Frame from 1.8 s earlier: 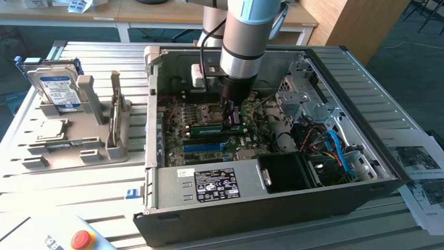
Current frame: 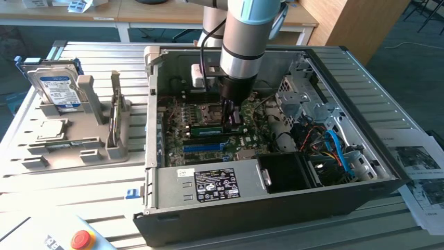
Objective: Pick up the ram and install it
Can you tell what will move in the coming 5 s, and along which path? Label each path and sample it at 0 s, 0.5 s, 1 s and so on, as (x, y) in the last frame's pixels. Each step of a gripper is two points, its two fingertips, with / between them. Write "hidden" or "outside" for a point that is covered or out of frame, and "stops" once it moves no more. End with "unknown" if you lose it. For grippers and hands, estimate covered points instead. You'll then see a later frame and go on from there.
gripper: (225, 124)/(226, 131) (225, 124)/(226, 131) (225, 123)/(226, 130) (226, 119)/(227, 126) (227, 115)/(229, 121) (228, 110)/(230, 116) (229, 104)/(231, 111) (230, 99)/(232, 106) (231, 93)/(233, 100) (232, 87)/(234, 94) (233, 84)/(235, 91)

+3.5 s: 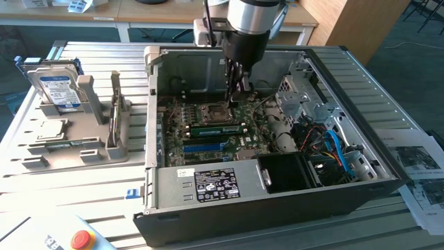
gripper: (230, 99)/(232, 106) (231, 93)/(233, 100) (232, 87)/(234, 94) (233, 84)/(235, 91) (233, 84)/(235, 91) (233, 84)/(235, 91) (233, 86)/(235, 90) stops

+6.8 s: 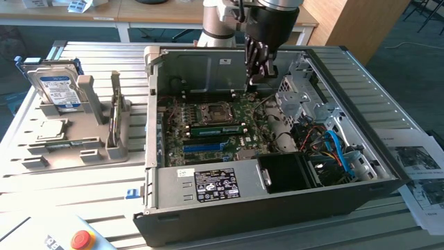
gripper: (249, 90)/(249, 90) (253, 90)/(253, 90) (254, 90)/(254, 90) (253, 91)/(253, 91) (253, 94)/(253, 94) (252, 97)/(252, 97) (251, 100)/(251, 100) (250, 103)/(250, 103) (249, 105)/(249, 105) (249, 108)/(249, 108) (248, 110)/(248, 110)

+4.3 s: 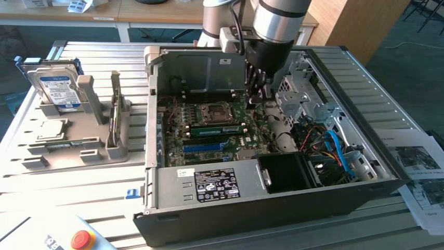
gripper: (249, 107)/(249, 107) (248, 109)/(249, 109) (248, 111)/(248, 111) (247, 113)/(247, 113) (247, 115)/(247, 115) (246, 116)/(246, 117) stops

